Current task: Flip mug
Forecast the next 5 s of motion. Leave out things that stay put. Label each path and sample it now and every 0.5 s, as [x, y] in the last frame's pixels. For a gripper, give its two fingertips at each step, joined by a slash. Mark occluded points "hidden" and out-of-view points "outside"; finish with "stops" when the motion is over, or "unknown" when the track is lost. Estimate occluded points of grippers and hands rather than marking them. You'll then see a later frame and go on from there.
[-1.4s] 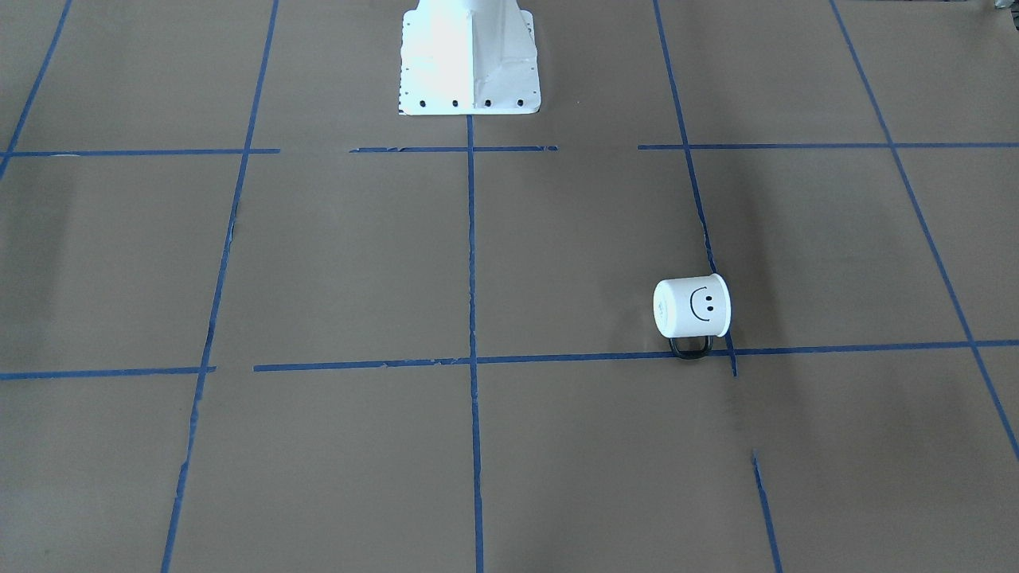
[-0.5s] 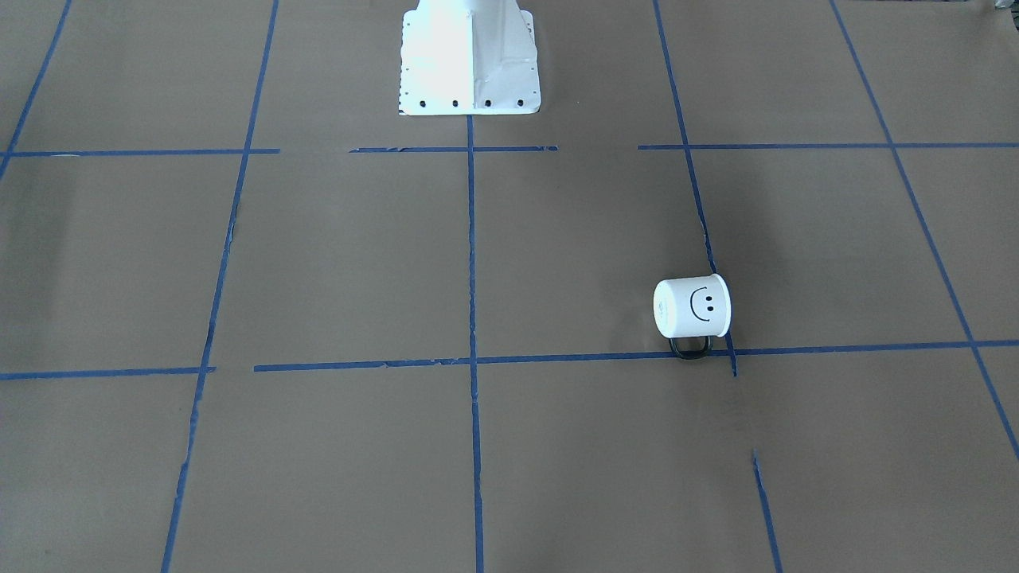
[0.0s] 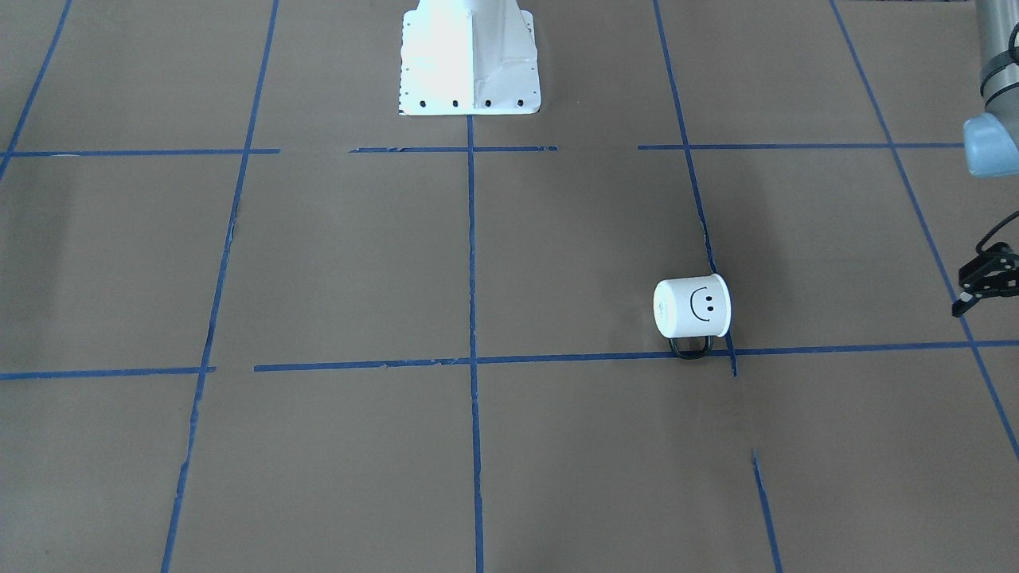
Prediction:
white smiley mug with black handle: [693, 309] [693, 309] [693, 309] [693, 309] [693, 309] [693, 309] [693, 309] [674, 299] [646, 284] [614, 272] [563, 270]
robot's left gripper: [1004, 350]/[934, 318] [891, 340]/[837, 319] [856, 332]/[813, 317] [822, 319]/[790, 307] [772, 316]/[748, 307] [735, 311]/[720, 304] [715, 312]/[700, 306] [699, 316]/[692, 313] [658, 303]/[656, 302] [607, 274]/[605, 274] [555, 271]/[552, 272]

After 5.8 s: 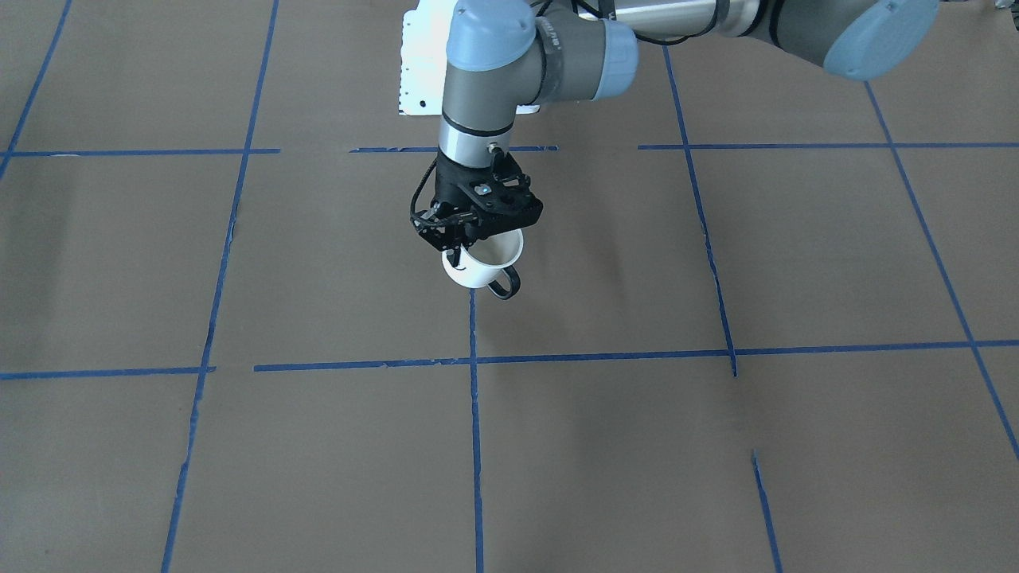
robot's left gripper: [461, 263]/[457, 264] [461, 263]/[457, 265] [463, 262]/[459, 263] [461, 259]/[453, 261] [478, 240]/[423, 252] [520, 234]/[456, 237] [658, 259]/[585, 250] [824, 299]/[745, 280] [1004, 321]/[921, 302] outside/[1017, 265] outside

